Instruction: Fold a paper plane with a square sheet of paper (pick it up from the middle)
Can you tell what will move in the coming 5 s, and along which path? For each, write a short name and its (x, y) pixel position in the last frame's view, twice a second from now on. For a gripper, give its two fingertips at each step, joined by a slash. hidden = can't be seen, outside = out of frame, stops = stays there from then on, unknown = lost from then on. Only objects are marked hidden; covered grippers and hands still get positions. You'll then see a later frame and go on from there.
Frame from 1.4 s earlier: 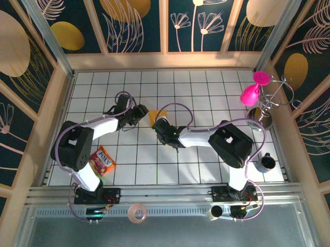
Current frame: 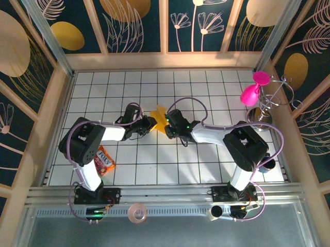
orange sheet of paper: (160, 121) (159, 121) (158, 121) (156, 122) (154, 124) stops
robot's left gripper: (155, 125)/(156, 123) (154, 127)/(156, 125) (154, 126)/(156, 124) (149, 124)/(153, 119) (147, 124)/(152, 117) (148, 122)/(153, 115) (143, 124)/(149, 117) (143, 123)/(149, 116) (150, 123)/(151, 121) stops
robot's right gripper: (168, 129)/(172, 128) (171, 130)/(174, 129) (172, 128)/(173, 128) (166, 128)/(166, 128) (164, 130)/(164, 130) (164, 133)/(164, 133) stops

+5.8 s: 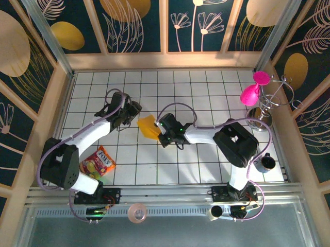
orange sheet of paper: (152, 129) (155, 128) (158, 128) (159, 128) (159, 129) (159, 129) (160, 129) (160, 129) (160, 129) (161, 128) (162, 125)
robot's left gripper: (132, 115)/(138, 108) (139, 127)/(145, 121) (155, 131)/(158, 128) (155, 131)/(158, 128) (155, 131)/(159, 128) (155, 132)/(160, 129) (155, 133)/(160, 129) (155, 132)/(161, 128) (155, 133)/(161, 129) (155, 133)/(161, 129) (152, 126)/(160, 123)
robot's right gripper: (161, 137)/(161, 137) (164, 135)/(164, 135) (166, 136)/(166, 136) (164, 135)/(164, 136) (165, 138)/(165, 138) (165, 138)/(165, 138) (164, 138)/(166, 138) (167, 133)/(171, 133) (166, 138)/(169, 138) stops

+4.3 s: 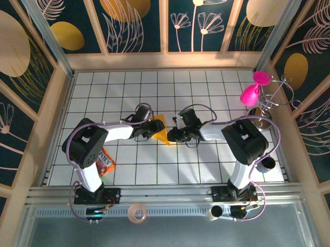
robot's left gripper: (155, 133)/(161, 129) (154, 131)/(161, 127) (152, 123)/(160, 120) (150, 128)/(156, 125) (151, 130)/(154, 129) (152, 130)/(154, 129) (152, 130)/(154, 129) (152, 130)/(154, 129) (142, 123)/(145, 121) (141, 128)/(144, 126) (142, 130)/(145, 128)
robot's right gripper: (167, 138)/(169, 139) (167, 138)/(169, 139) (167, 138)/(169, 138) (168, 131)/(172, 131) (161, 133)/(166, 132) (159, 135)/(164, 133) (161, 134)/(164, 132) (162, 133)/(162, 133) (165, 135)/(165, 135) (165, 140)/(165, 140) (162, 141)/(162, 141)

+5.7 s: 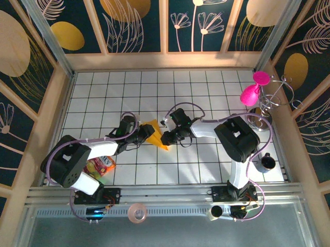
robot's left gripper: (151, 133)/(154, 130) (151, 136)/(156, 132) (150, 136)/(155, 132) (149, 136)/(155, 132) (150, 136)/(155, 133) (148, 137)/(153, 133) (142, 131)/(148, 127) (141, 133)/(146, 129) (138, 132)/(143, 129) (138, 132)/(142, 128) (147, 131)/(151, 128)
robot's right gripper: (162, 143)/(162, 142) (161, 143)/(161, 143) (161, 143)/(162, 143) (160, 138)/(164, 137) (160, 139)/(163, 139) (159, 139)/(159, 139) (161, 136)/(161, 136) (159, 141)/(159, 141) (158, 143)/(160, 142) (159, 142)/(159, 142) (162, 141)/(163, 141)

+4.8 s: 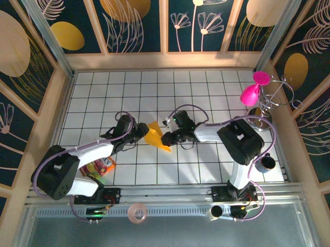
robot's left gripper: (143, 131)/(147, 128) (151, 134)/(155, 131) (152, 135)/(157, 132) (151, 137)/(157, 133) (151, 136)/(157, 132) (151, 136)/(158, 132) (151, 136)/(158, 132) (151, 136)/(158, 131) (149, 133)/(157, 129) (156, 129)/(160, 126) (160, 131)/(163, 129)

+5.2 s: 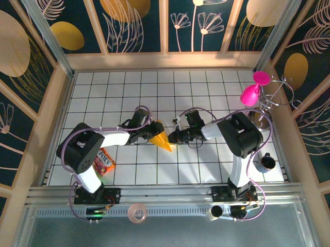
robot's right gripper: (166, 142)/(166, 142) (166, 141)/(168, 142) (168, 143)/(170, 143) (169, 143)/(170, 143) (169, 141)/(172, 141) (165, 142)/(166, 142) (166, 145)/(167, 145) (167, 144)/(168, 144) (167, 145)/(168, 145) (167, 145)/(168, 145) (170, 148)/(171, 148)

